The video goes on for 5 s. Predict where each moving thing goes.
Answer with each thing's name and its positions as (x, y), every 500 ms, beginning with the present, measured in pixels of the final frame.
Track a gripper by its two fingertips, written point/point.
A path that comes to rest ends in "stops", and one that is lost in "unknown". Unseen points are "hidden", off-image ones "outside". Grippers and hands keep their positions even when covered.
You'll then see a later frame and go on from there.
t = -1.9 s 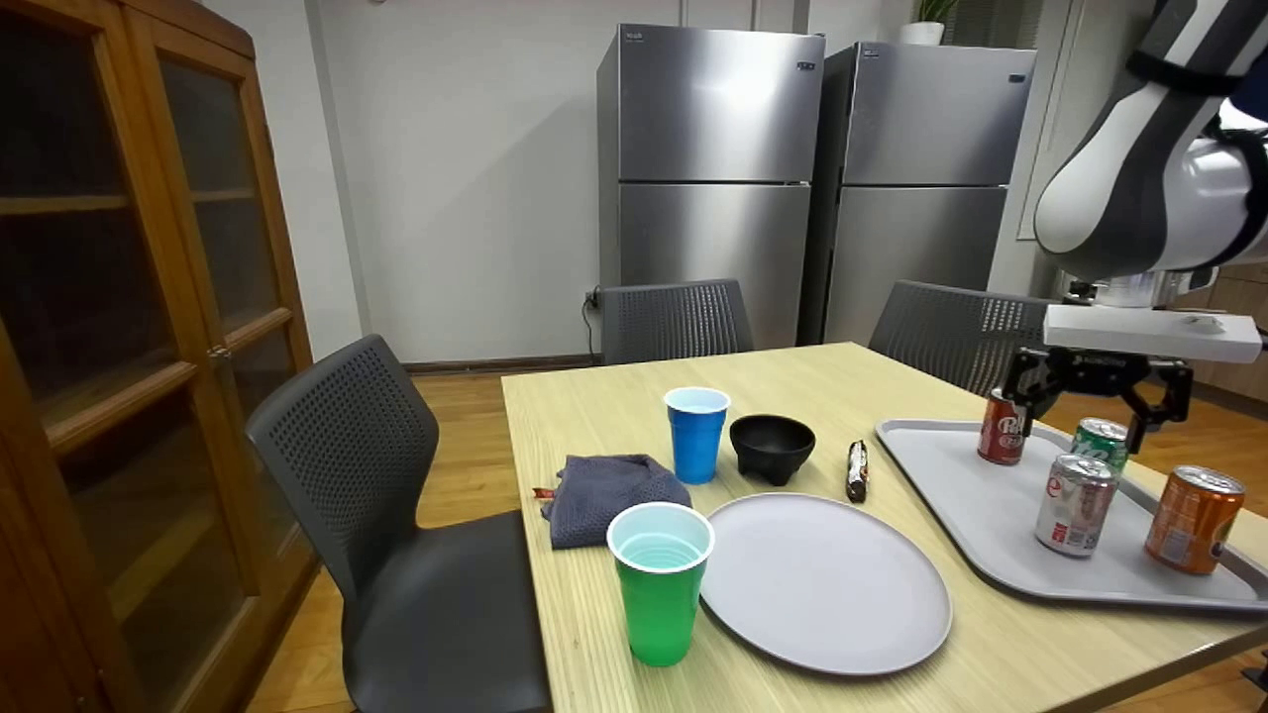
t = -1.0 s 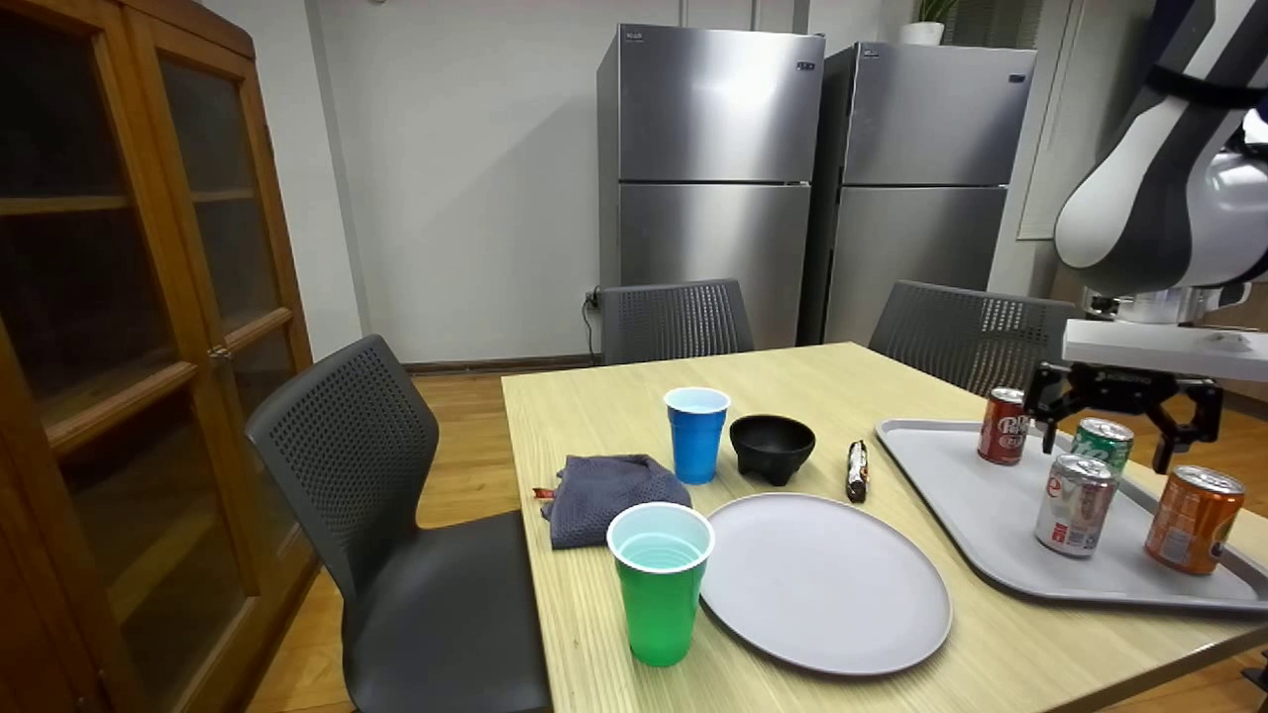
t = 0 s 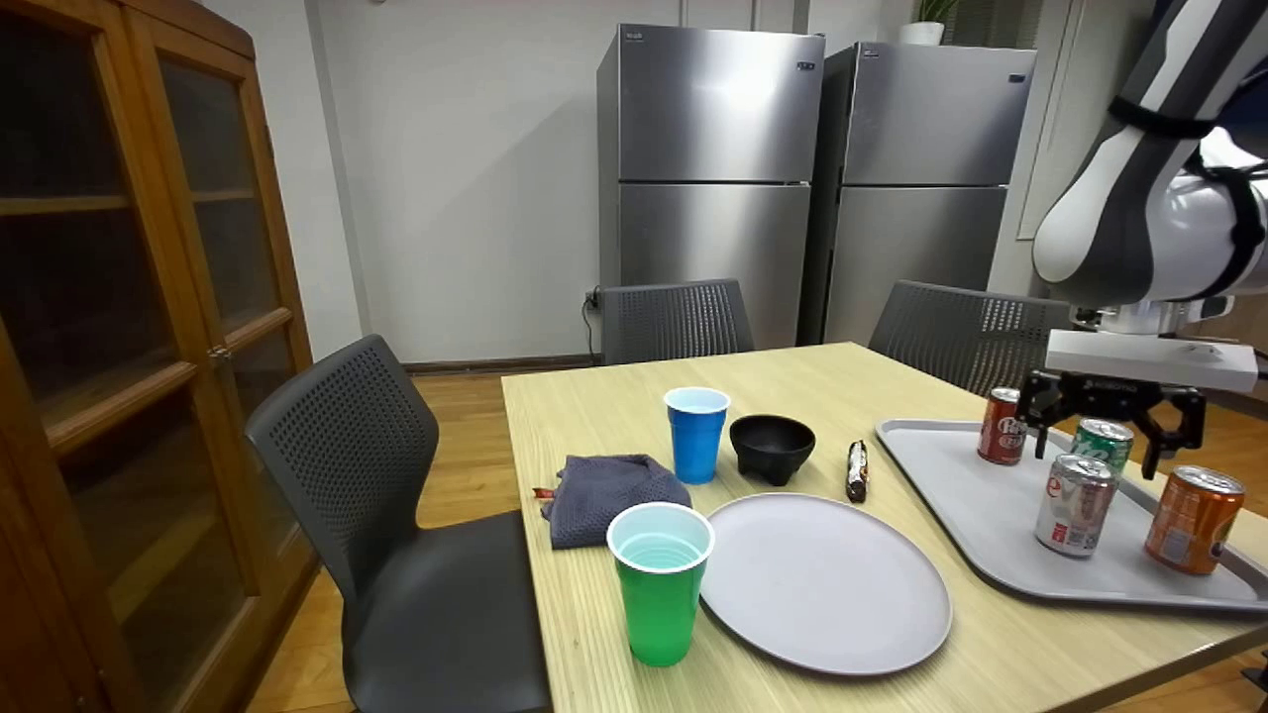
silver Diet Coke can: (1074, 505) (1074, 505) (1073, 505) (1069, 502) (1026, 486) (968, 475) (906, 473) (846, 483) (800, 490) (765, 500) (747, 505)
gripper: (1144, 473)/(1045, 458) (1136, 484)/(1038, 468) (1115, 492)/(1050, 482) (1108, 489)/(1045, 479) (1066, 473)/(1005, 464) (1002, 461)/(944, 452) (936, 457)/(880, 450) (874, 465)/(819, 460) (830, 471)/(775, 467) (795, 482)/(741, 479) (775, 487)/(723, 485)

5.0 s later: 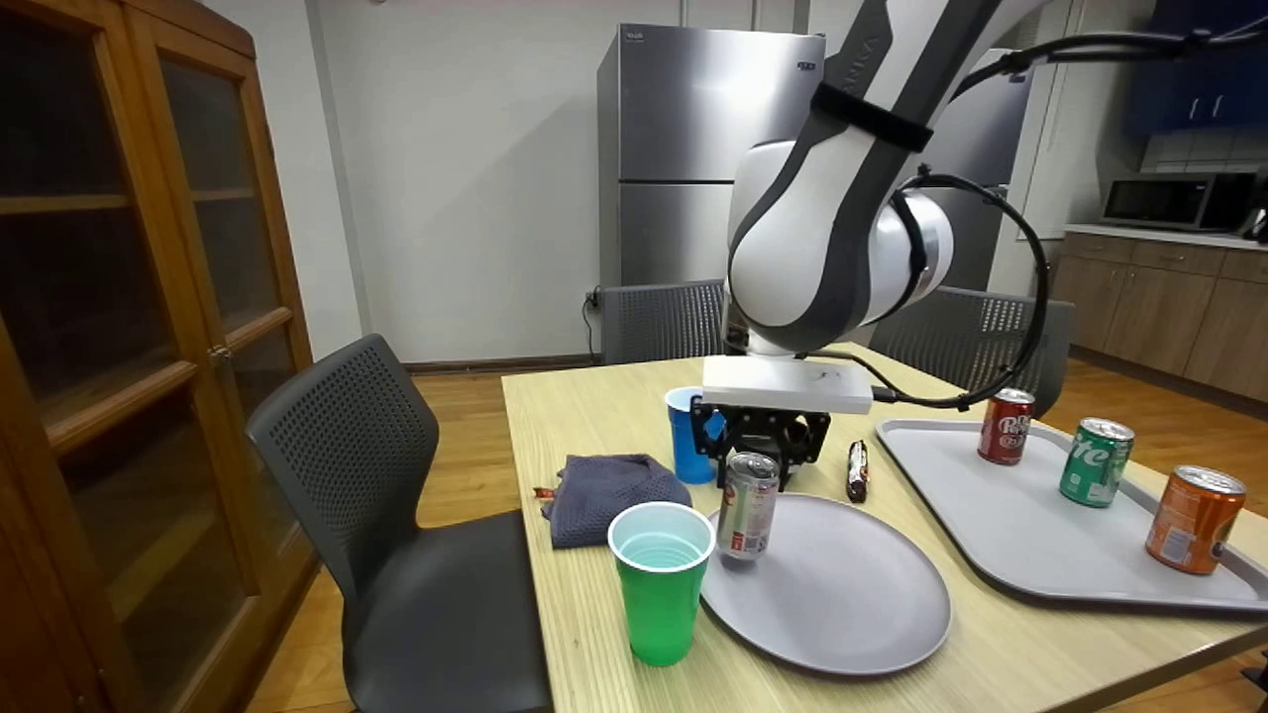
gripper: (775, 487)/(723, 485) (770, 488)/(716, 486) (776, 459)/(700, 455) (810, 420)/(737, 412) (868, 395)/(795, 384) (927, 382)/(854, 369) (983, 375)/(910, 362) (997, 374)/(924, 362) (1000, 376)/(926, 364) (1020, 374)/(945, 363) (1024, 370)/(952, 361)

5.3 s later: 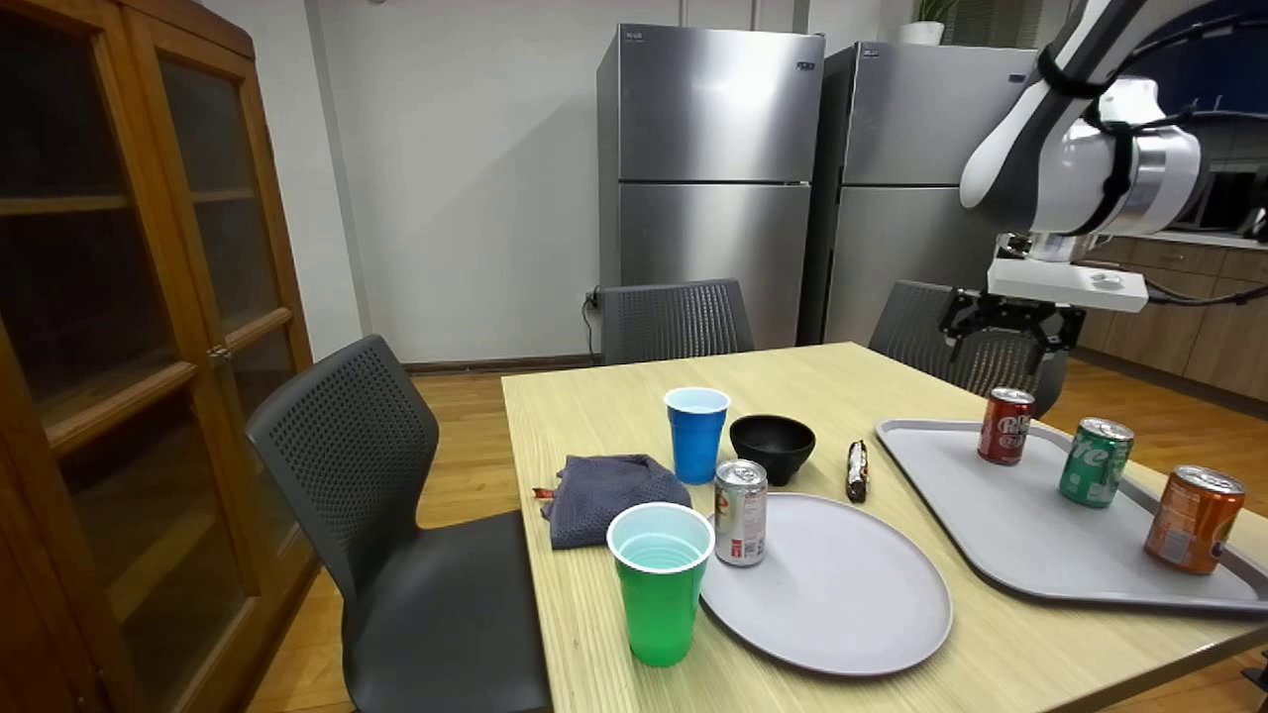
red Dr Pepper can: (1005, 426) (1005, 426) (1005, 426) (1005, 426) (1003, 425) (1000, 423) (991, 413) (965, 394) (935, 397) (907, 417) (877, 436)
gripper: (1026, 371)/(955, 362) (1033, 376)/(964, 368) (1041, 384)/(973, 378) (1041, 396)/(974, 390) (1038, 407)/(973, 402) (1026, 411)/(983, 408) (1018, 399)/(975, 396) (990, 381)/(947, 379) (959, 380)/(917, 380) (930, 397)/(888, 399) (897, 415)/(854, 419)

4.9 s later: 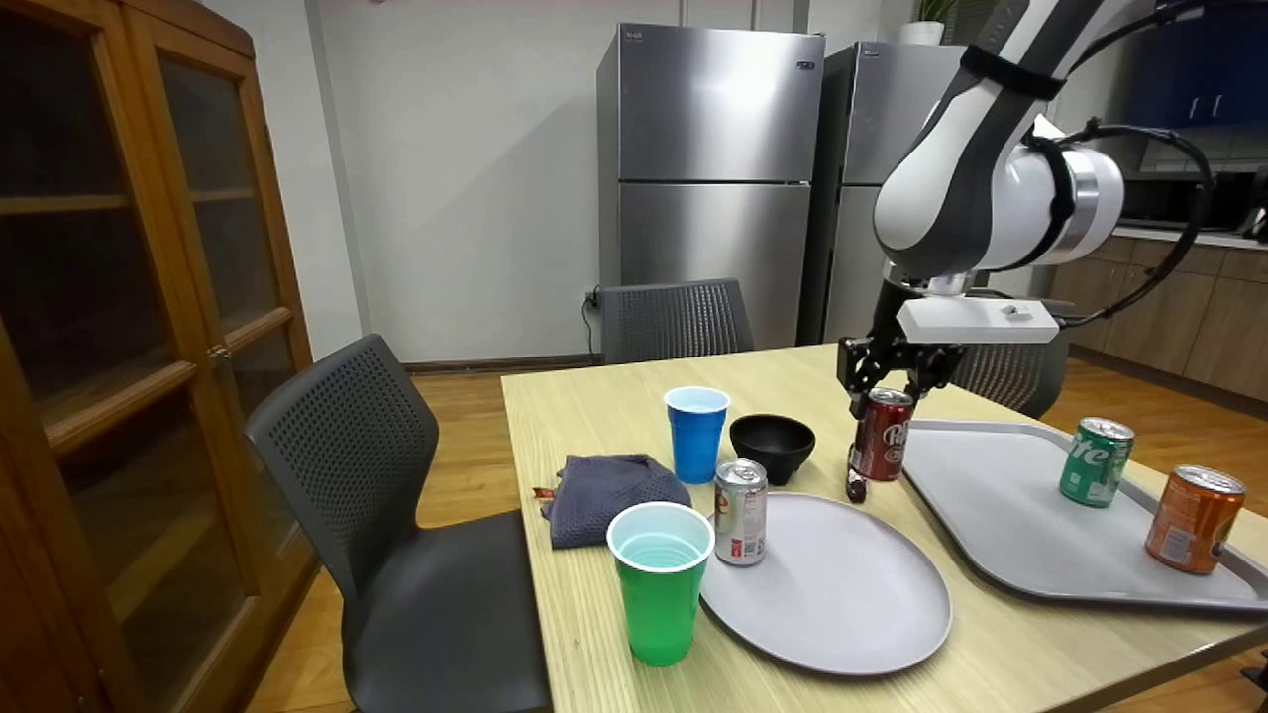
red Dr Pepper can: (882, 434) (849, 450) (830, 458) (827, 470) (818, 480) (807, 487) stops
gripper: (902, 413)/(859, 416) (867, 425)/(824, 430) (846, 433)/(805, 440) (841, 444)/(801, 453) (831, 454)/(792, 465) (823, 457)/(783, 469) (828, 427)/(771, 441) (864, 376)/(805, 384) (925, 350)/(864, 354) (984, 337)/(920, 339) (1057, 336)/(986, 338)

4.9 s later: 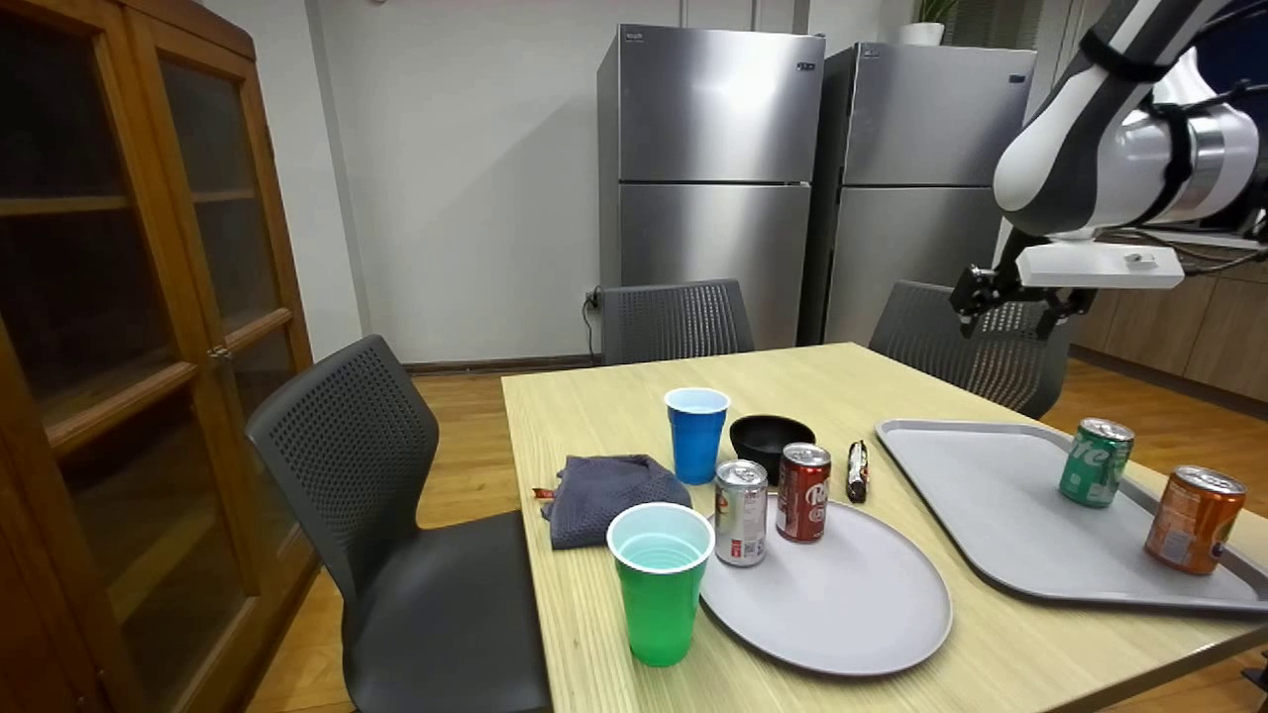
green Sprite can: (1094, 461) (1094, 461) (1094, 461) (1094, 461) (1094, 461) (1088, 460) (1078, 456) (1038, 441) (989, 432) (955, 437) (928, 454)
gripper: (1036, 334)/(968, 336) (1104, 354)/(1028, 356) (1137, 389)/(1056, 389) (1142, 417)/(1059, 414) (1143, 432)/(1060, 429) (1132, 442)/(1065, 441) (1117, 439)/(1062, 438) (1067, 424)/(1017, 425) (1015, 414)/(967, 415) (980, 418)/(932, 420) (952, 433)/(904, 436)

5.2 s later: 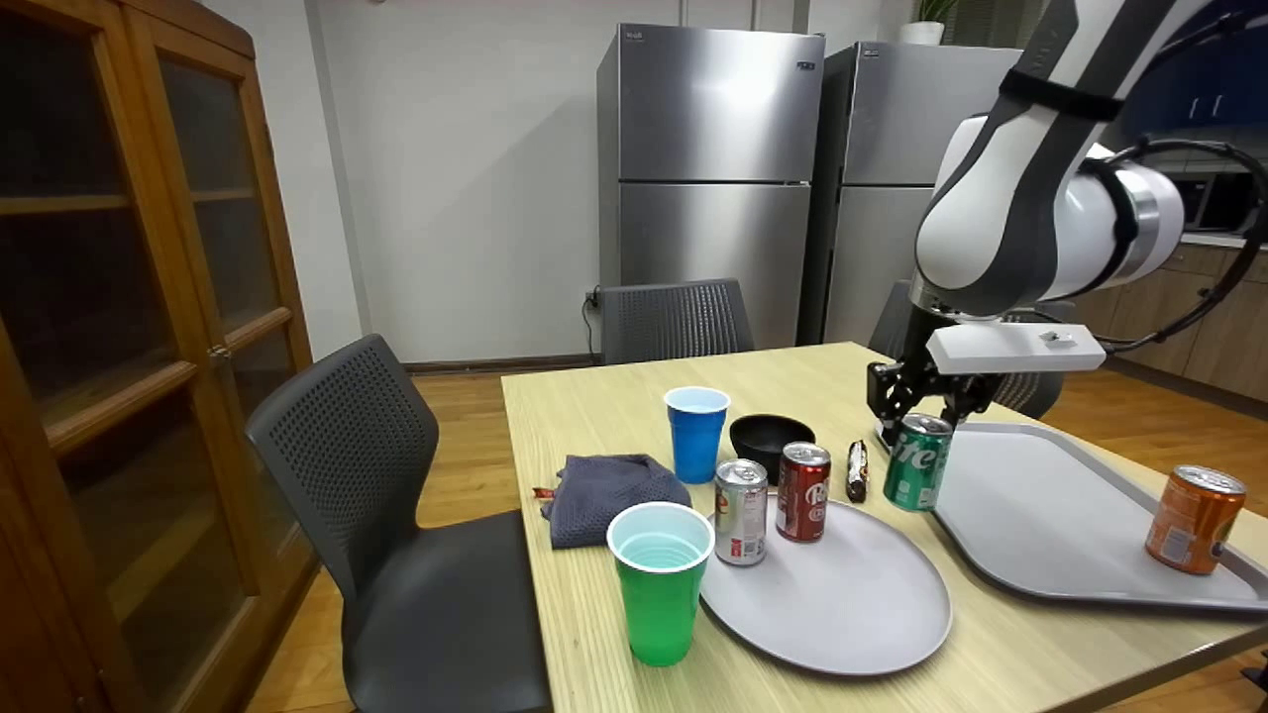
green Sprite can: (917, 461) (876, 478) (845, 497) (829, 509) (819, 521) (824, 543) stops
gripper: (938, 438)/(892, 443) (894, 451)/(849, 458) (858, 466)/(816, 478) (838, 475)/(800, 490) (827, 484)/(793, 503) (829, 504)/(797, 526) (830, 507)/(796, 532) (834, 454)/(784, 479) (883, 386)/(828, 398) (964, 351)/(904, 358) (1049, 351)/(982, 355)

